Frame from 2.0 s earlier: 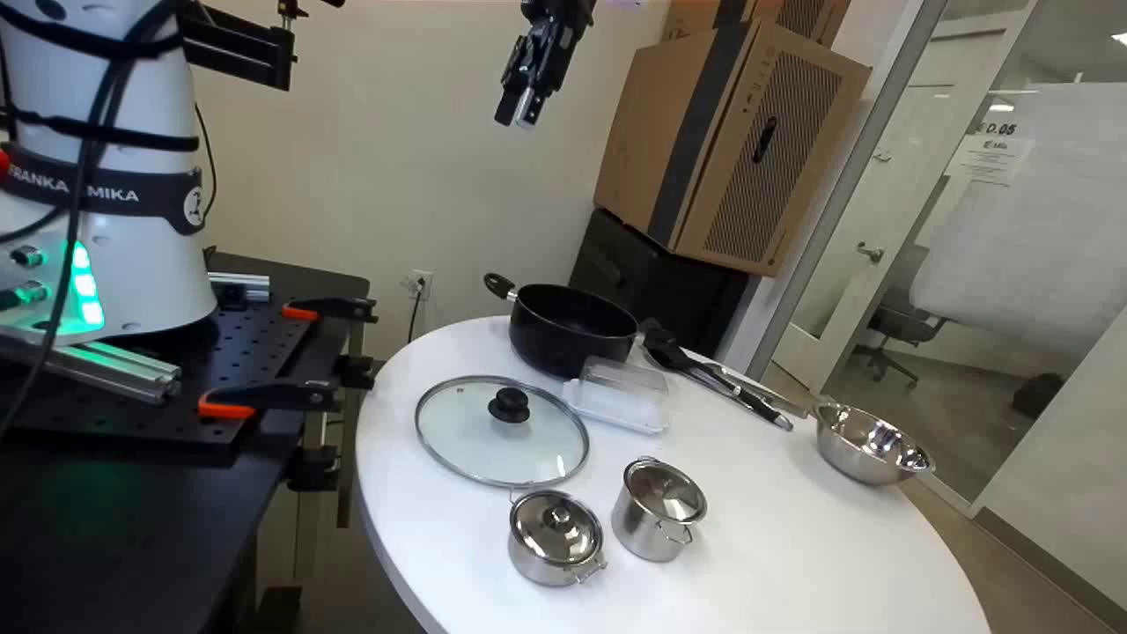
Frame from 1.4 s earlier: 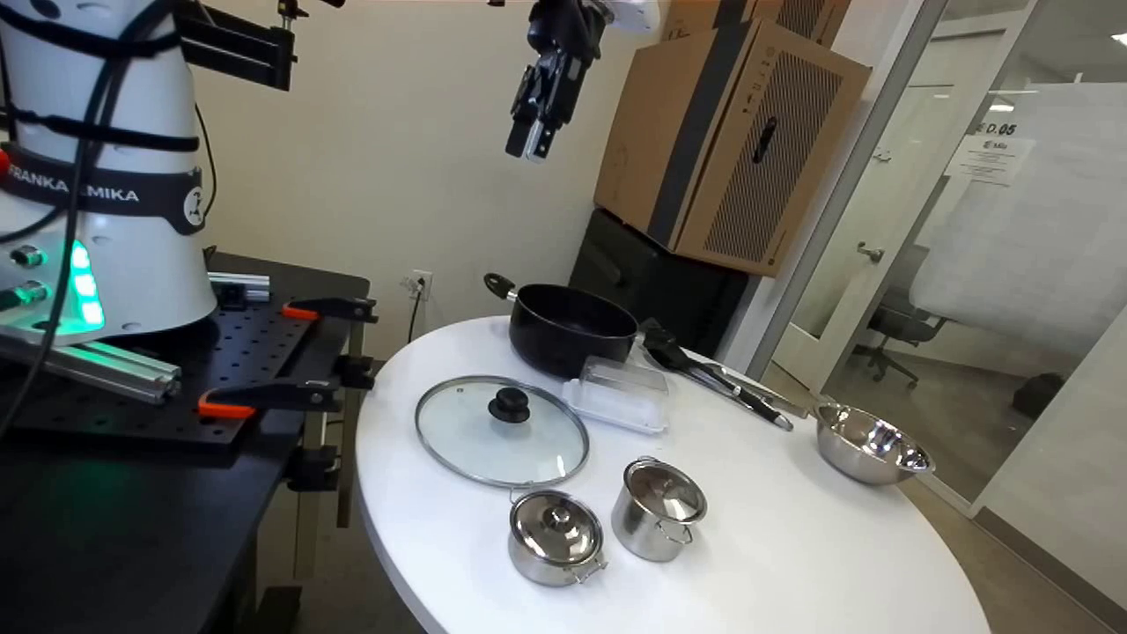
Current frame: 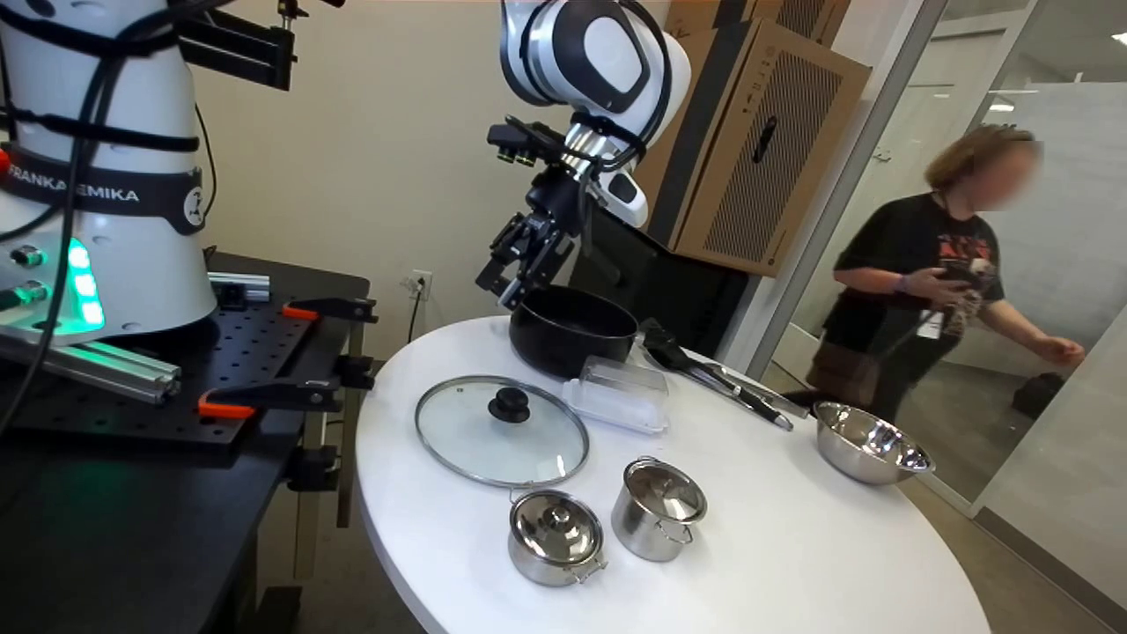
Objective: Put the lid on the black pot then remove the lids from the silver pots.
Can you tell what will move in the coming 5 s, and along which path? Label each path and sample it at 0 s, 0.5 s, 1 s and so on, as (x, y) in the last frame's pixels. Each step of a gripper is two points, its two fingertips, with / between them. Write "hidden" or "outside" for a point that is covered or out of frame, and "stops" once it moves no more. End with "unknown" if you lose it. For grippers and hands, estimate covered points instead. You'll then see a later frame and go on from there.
gripper: (504, 312)/(483, 290) (510, 342)/(489, 317) (517, 388)/(498, 357) (524, 417)/(507, 385) (525, 428)/(512, 401) (528, 424)/(523, 414) (533, 426)/(522, 404) (511, 414)/(496, 384) (496, 401)/(489, 382) (499, 399)/(491, 376) (507, 400)/(495, 370)

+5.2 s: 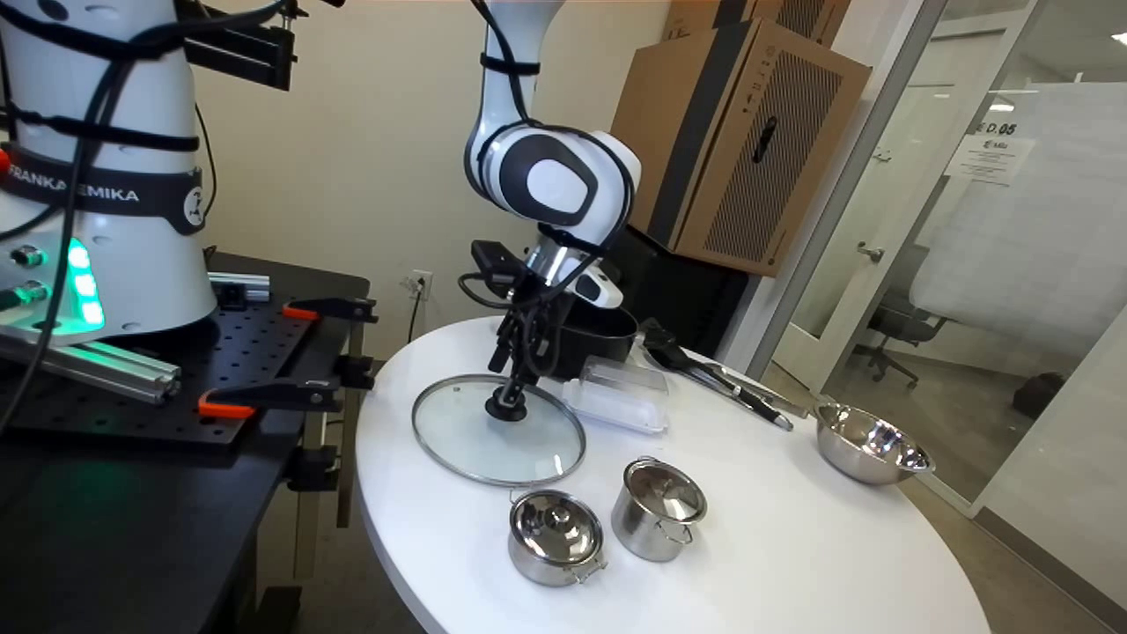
glass lid with black knob: (498, 430) (499, 430) (502, 430) (503, 411) (505, 390) (518, 361) (544, 322) (561, 300) (550, 312) (537, 321) (544, 298)
gripper: (507, 403)/(495, 373) (509, 413)/(498, 384) (509, 414)/(502, 397) (509, 412)/(502, 395) (507, 383)/(498, 366) (522, 347)/(511, 331) (551, 306)/(538, 293) (571, 282)/(559, 271) (561, 294)/(551, 282) (536, 312)/(528, 299) (550, 288)/(539, 276)

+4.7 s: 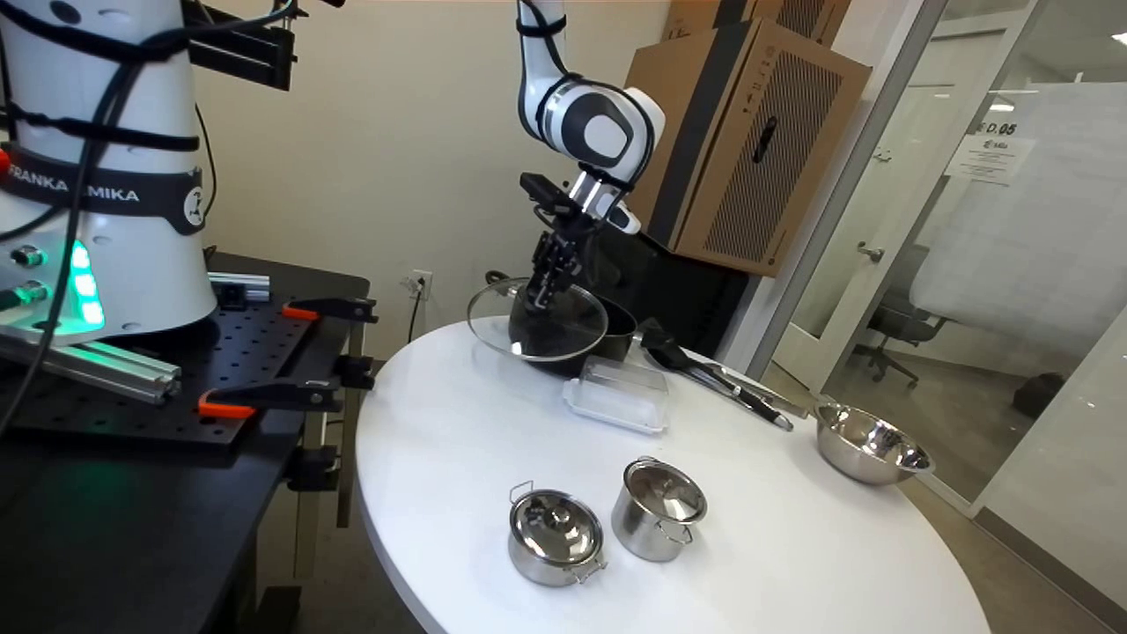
glass lid with black knob: (537, 319) (547, 287) (567, 262) (574, 281) (577, 288) (580, 294) (583, 299) stops
gripper: (540, 306)/(531, 294) (555, 277)/(544, 264) (576, 252)/(564, 241) (583, 269)/(571, 257) (585, 285)/(574, 272) (588, 286)/(577, 274) (591, 290)/(581, 277) (589, 291)/(578, 278) (594, 290)/(576, 270) (599, 285)/(578, 263) (614, 262)/(592, 242)

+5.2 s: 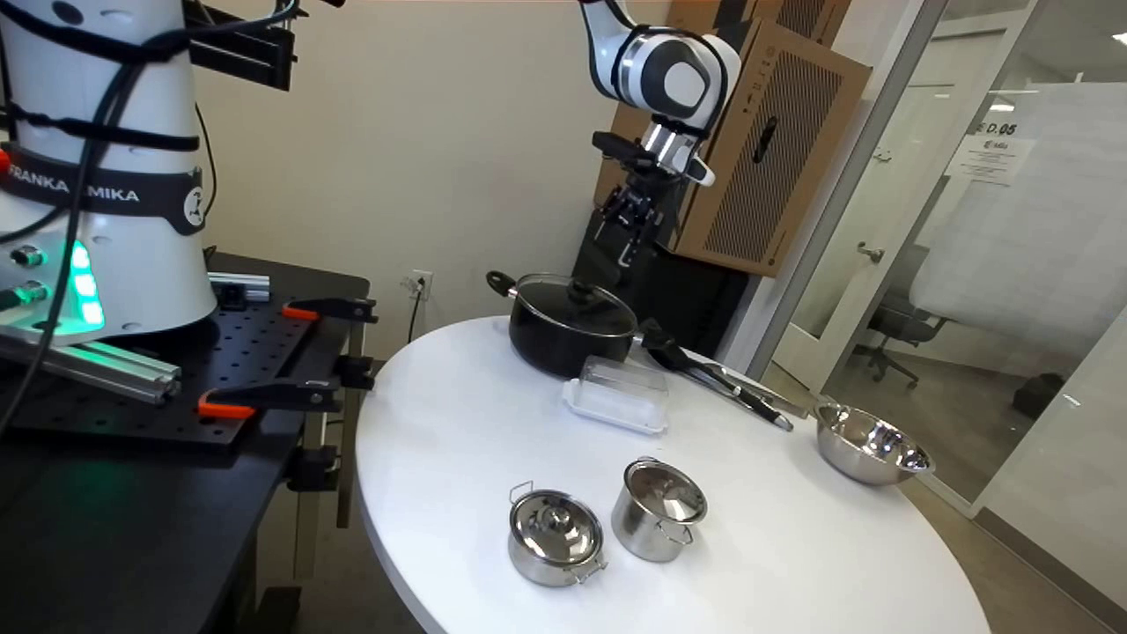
gripper: (623, 266)/(601, 245) (643, 306)/(627, 282) (647, 338)/(638, 309) (633, 338)/(619, 309) (631, 351)/(620, 321) (604, 434)/(607, 388) (559, 482)/(574, 431) (542, 515)/(562, 462) (558, 528)/(579, 473) (563, 539)/(582, 483) (560, 541)/(578, 485)

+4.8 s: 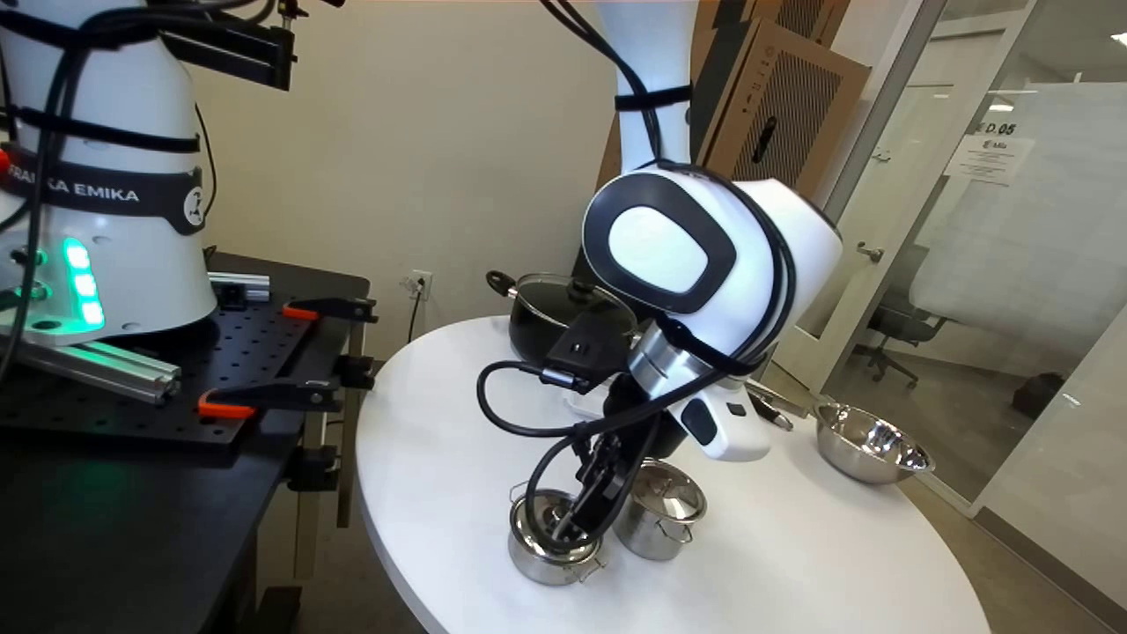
small silver lid: (557, 527) (557, 527) (557, 527) (558, 525) (574, 495) (569, 422) (509, 426) (478, 468) (474, 472) stops
gripper: (562, 541)/(580, 486) (555, 540)/(573, 485) (551, 536)/(565, 497) (557, 524)/(561, 513) (572, 494)/(576, 483) (576, 418)/(577, 409) (513, 425)/(513, 416) (482, 463)/(482, 454) (480, 479)/(482, 447) (521, 416)/(528, 375) (598, 392)/(614, 350)

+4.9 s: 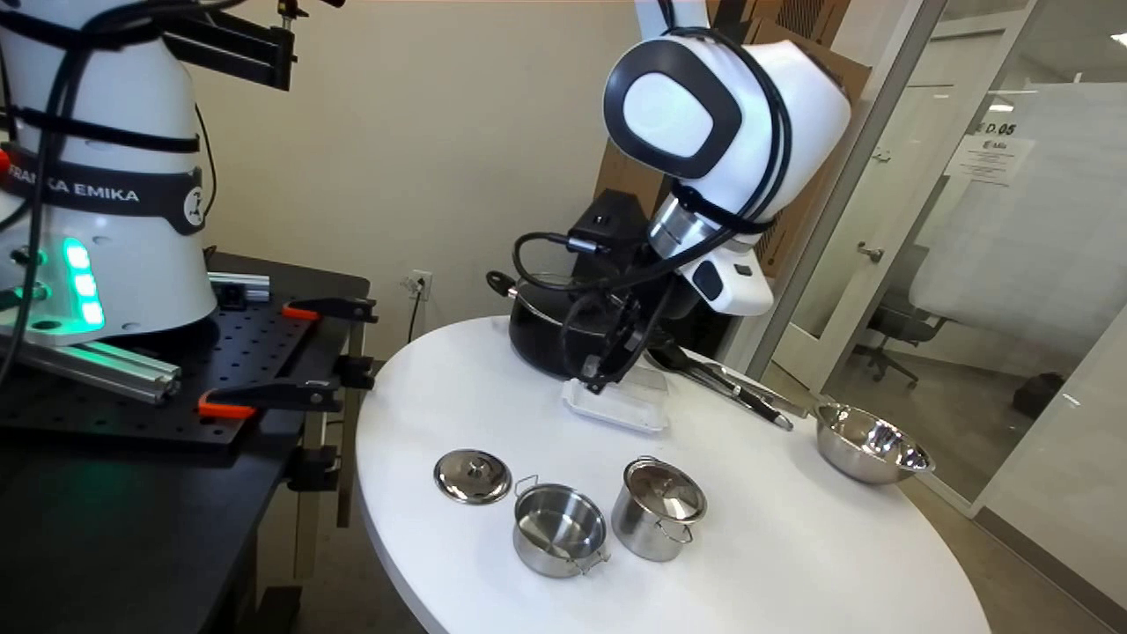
gripper: (588, 391)/(604, 350) (651, 414)/(671, 372) (665, 452)/(688, 413) (667, 488)/(691, 452) (655, 500)/(679, 467) (664, 497)/(675, 483) (680, 484)/(680, 483) (670, 489)/(675, 482) (663, 494)/(683, 464) (662, 492)/(681, 463) (666, 483)/(670, 477)

